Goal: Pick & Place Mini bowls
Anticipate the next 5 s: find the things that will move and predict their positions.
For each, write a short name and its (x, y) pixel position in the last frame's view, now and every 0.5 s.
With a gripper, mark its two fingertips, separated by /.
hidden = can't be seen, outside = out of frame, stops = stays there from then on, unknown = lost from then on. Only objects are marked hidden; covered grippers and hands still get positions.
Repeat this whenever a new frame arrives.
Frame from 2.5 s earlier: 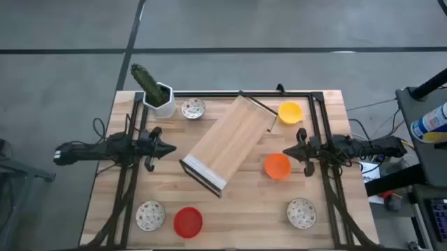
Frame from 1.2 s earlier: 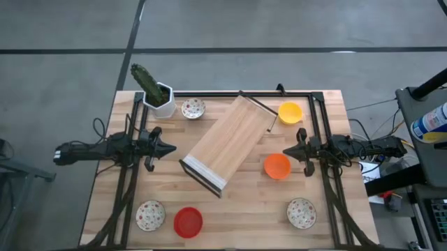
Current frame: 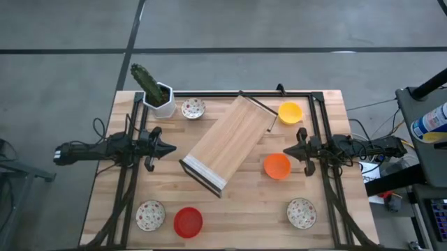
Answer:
white floral bowl: (301, 213) (301, 213) (301, 213) (301, 213) (301, 213) (301, 213) (301, 213) (301, 213) (301, 213) (298, 214) (288, 204)
robot's left gripper: (176, 150)/(176, 150) (169, 141)/(169, 141) (157, 134)/(157, 134) (153, 131)/(153, 131) (148, 128)/(148, 128) stops
robot's right gripper: (283, 151)/(283, 150) (285, 142)/(285, 142) (287, 165)/(286, 165) (294, 180)/(295, 178) (301, 194)/(302, 190) (300, 202)/(301, 197) (300, 206)/(300, 201) (299, 204)/(299, 199) (297, 203)/(297, 199) (300, 204)/(300, 204) (289, 196)/(289, 196)

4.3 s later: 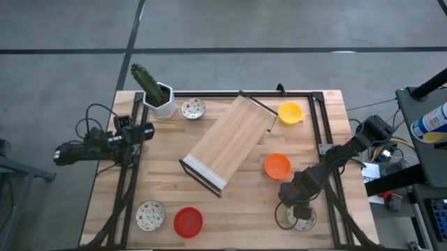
white floral bowl: (302, 215) (294, 211) (276, 186) (261, 143) (253, 124) (247, 116) stops
robot's left gripper: (149, 128)/(149, 128) (150, 128)/(150, 128) (151, 127)/(151, 127) (151, 126)/(151, 126) (151, 126)/(151, 126) (151, 126)/(151, 126) (151, 126)/(151, 126) (151, 126)/(151, 126) (151, 126)/(151, 126) (160, 123)/(156, 124) (179, 123)/(179, 127)
robot's right gripper: (299, 204)/(299, 203) (296, 201)/(296, 201) (279, 177)/(279, 177) (267, 132)/(267, 132) (259, 111)/(259, 111) (252, 112)/(252, 112) (252, 111)/(253, 111) (253, 111)/(253, 111) (251, 112)/(255, 109) (255, 102)/(260, 99) (248, 98)/(252, 93)

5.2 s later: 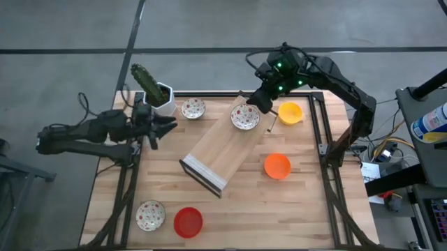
green bowl with floral interior: (193, 108) (193, 108) (193, 108) (193, 108) (193, 108) (193, 108) (193, 107) (193, 107) (195, 109) (191, 110) (177, 105)
robot's left gripper: (181, 121)/(182, 126) (182, 115)/(185, 120) (190, 116)/(193, 121) (194, 115)/(197, 120) (193, 118)/(195, 122) (191, 116)/(193, 121) (192, 117)/(192, 117) (195, 116)/(195, 116) (193, 117)/(193, 117) (172, 116)/(172, 116) (154, 112)/(154, 112)
robot's right gripper: (246, 103)/(250, 98) (242, 109)/(246, 103) (240, 116)/(243, 110) (240, 116)/(243, 110) (240, 116)/(243, 110) (239, 117)/(242, 111) (238, 117)/(242, 111) (239, 118)/(242, 111) (239, 115)/(241, 107) (229, 120)/(226, 112) (215, 123)/(208, 117)

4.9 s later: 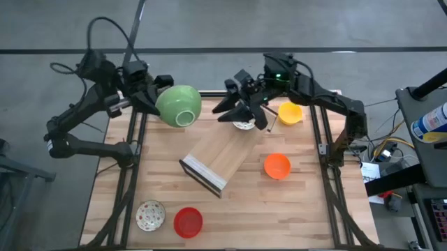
green bowl with floral interior: (179, 106) (167, 103) (168, 100) (182, 98) (189, 98) (196, 100) (202, 92) (205, 83) (204, 81) (210, 80) (208, 96)
robot's left gripper: (159, 113)/(159, 113) (148, 110)/(148, 110) (145, 110)/(145, 110) (162, 109)/(162, 109) (172, 109)/(171, 109) (174, 109)/(174, 110) (187, 101)/(183, 103) (196, 86)/(190, 89) (199, 79)/(189, 85) (203, 74)/(195, 80) (209, 83)/(204, 86)
robot's right gripper: (218, 120)/(213, 113) (206, 124)/(199, 119) (206, 97)/(198, 92) (211, 97)/(201, 92) (216, 105)/(205, 99) (216, 108)/(213, 106) (216, 103)/(215, 102) (216, 93)/(216, 93) (217, 89)/(217, 89) (224, 93)/(223, 93) (219, 102)/(218, 102)

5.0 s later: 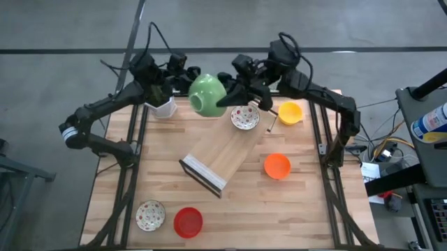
green bowl with floral interior: (208, 96) (232, 103) (246, 103) (251, 102) hidden hidden hidden hidden hidden hidden hidden
robot's left gripper: (209, 83)/(204, 86) (210, 91)/(205, 92) (207, 93)/(202, 93) (204, 103)/(198, 103) (201, 104)/(195, 104) stops
robot's right gripper: (219, 102)/(218, 102) (235, 112)/(235, 112) (247, 111)/(247, 111) (250, 115)/(250, 115) (248, 118)/(248, 118) (244, 121)/(244, 121) (246, 126)/(246, 126) (250, 130)/(250, 130) (250, 127)/(250, 127) (251, 128)/(250, 126) (247, 123)/(247, 120)

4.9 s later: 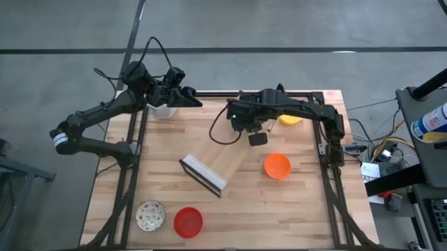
robot's left gripper: (201, 105)/(194, 106) (201, 115)/(194, 115) (187, 146)/(180, 146) (169, 178)/(168, 182) (155, 189)/(155, 197) (147, 191)/(148, 199) (149, 197)/(150, 205) (148, 197)/(149, 205) (149, 204)/(149, 204) (143, 212)/(143, 212) (142, 212)/(142, 212)

